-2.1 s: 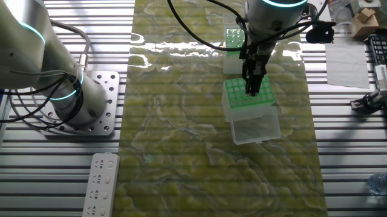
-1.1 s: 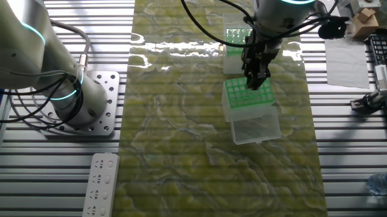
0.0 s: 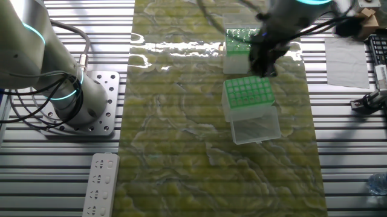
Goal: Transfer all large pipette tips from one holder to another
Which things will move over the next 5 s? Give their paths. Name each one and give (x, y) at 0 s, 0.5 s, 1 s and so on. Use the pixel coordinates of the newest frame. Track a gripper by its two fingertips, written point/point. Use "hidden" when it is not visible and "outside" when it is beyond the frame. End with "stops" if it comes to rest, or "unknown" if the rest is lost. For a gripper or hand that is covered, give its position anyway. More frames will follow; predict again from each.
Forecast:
gripper: (251, 76)/(251, 76) (274, 59)/(274, 59) (275, 51)/(275, 51) (274, 49)/(274, 49) (274, 49)/(274, 49) (275, 50)/(275, 50) (274, 49)/(274, 49) (272, 45)/(272, 50) (270, 44)/(270, 50) (266, 45)/(266, 50) (266, 46)/(266, 49)

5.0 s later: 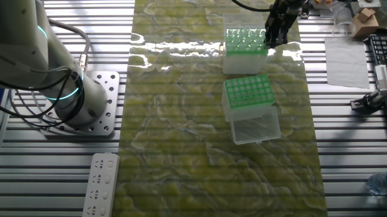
large clear pipette tip: (261, 55) (261, 55) (265, 52) (269, 50) (273, 47) (279, 40) (278, 40) (273, 46) (263, 58) (250, 74) (245, 83)
gripper: (266, 46)/(266, 49) (267, 43)/(267, 46) (269, 43)/(270, 45) (276, 39)/(277, 42) (283, 34)/(283, 37) (288, 28)/(288, 30) (287, 27)/(288, 30) (285, 31)/(286, 34) (270, 49)/(271, 52) (256, 63)/(257, 67) (250, 75)/(251, 78)

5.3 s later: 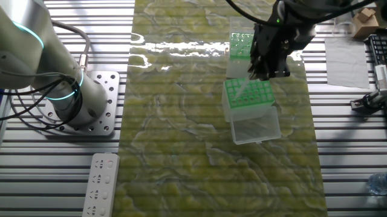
large clear pipette tip: (242, 88) (243, 90) (242, 91) (241, 92) (239, 93) (233, 107) stops
gripper: (253, 75)/(253, 78) (254, 76)/(255, 79) (253, 77)/(254, 81) (251, 79)/(251, 82) (247, 81)/(248, 84) (246, 80)/(249, 86) (258, 65)/(262, 78) (272, 47)/(276, 59) (280, 39)/(283, 50) (279, 38)/(281, 49) (276, 38)/(278, 49)

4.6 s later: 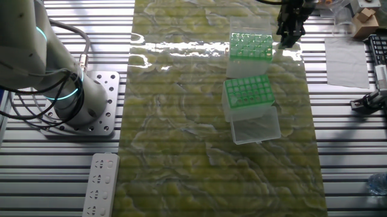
large clear pipette tip: (264, 53) (264, 53) (264, 53) (264, 53) (264, 53) (265, 52) (269, 48) (274, 43) (277, 39) (278, 37) (278, 36)
gripper: (279, 37)/(281, 48) (275, 38)/(277, 49) (273, 39)/(275, 49) (271, 41)/(272, 47) (271, 41)/(271, 46) (271, 43)/(271, 45) (274, 39)/(274, 41) (279, 34)/(279, 36) (287, 26)/(287, 28) stops

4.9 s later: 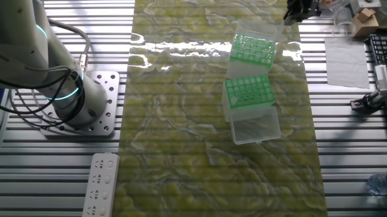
large clear pipette tip: (278, 36) (277, 36) (275, 34) (273, 35) (263, 51) (254, 66) (247, 80) (240, 83) (237, 84) stops
gripper: (286, 23)/(287, 26) (284, 23)/(285, 26) (282, 21)/(283, 23) (280, 22)/(280, 24) (273, 33)/(274, 35) (265, 45)/(266, 48) (256, 64)/(257, 67) (249, 68)/(250, 71) (244, 69)/(245, 72) (243, 69)/(244, 71) (241, 67)/(242, 69)

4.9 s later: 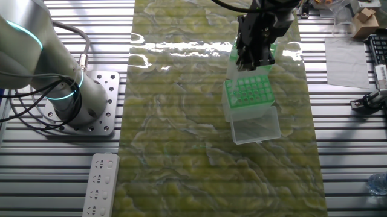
large clear pipette tip: (235, 83) (235, 83) (235, 84) (235, 85) (235, 86) (234, 86) (233, 87) (232, 93) (231, 101) stops
gripper: (241, 67)/(242, 69) (242, 67)/(243, 69) (241, 68)/(242, 71) (242, 70)/(243, 72) (241, 70)/(242, 73) (240, 71)/(241, 74) (240, 72)/(241, 74) (238, 71)/(240, 76) (245, 66)/(247, 73) (258, 52)/(260, 58) (268, 44)/(270, 49)

